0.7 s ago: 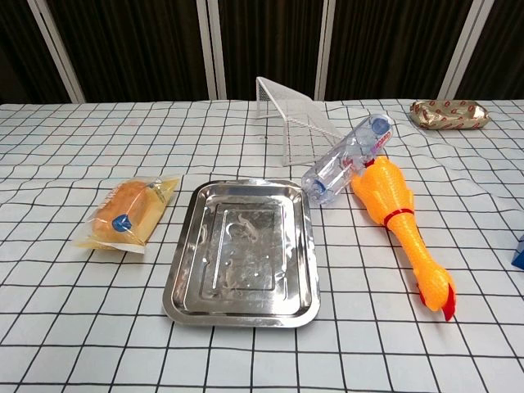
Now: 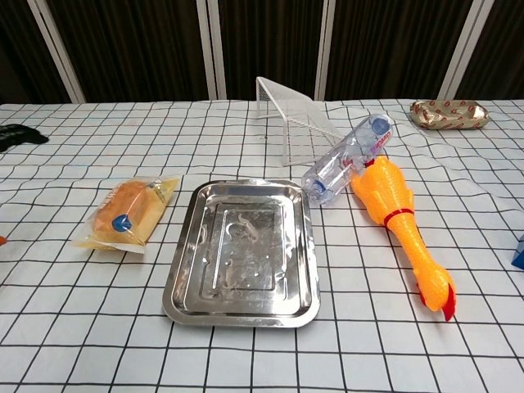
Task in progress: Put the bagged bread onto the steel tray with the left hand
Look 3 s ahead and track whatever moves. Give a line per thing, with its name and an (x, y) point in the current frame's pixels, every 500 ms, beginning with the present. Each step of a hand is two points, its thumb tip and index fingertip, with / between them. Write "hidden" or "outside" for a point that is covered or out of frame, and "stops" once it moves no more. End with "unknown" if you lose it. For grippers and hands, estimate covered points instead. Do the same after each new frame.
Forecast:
bagged bread: (129, 214) (129, 214) (132, 209) (132, 190) (215, 190) (269, 222) (269, 223)
left robot hand: (6, 240)/(47, 140) (94, 256)/(134, 170) (119, 240)/(150, 159) (127, 217)/(148, 149) (210, 216)/(236, 142) (254, 246)/(296, 156) (234, 241)/(279, 142)

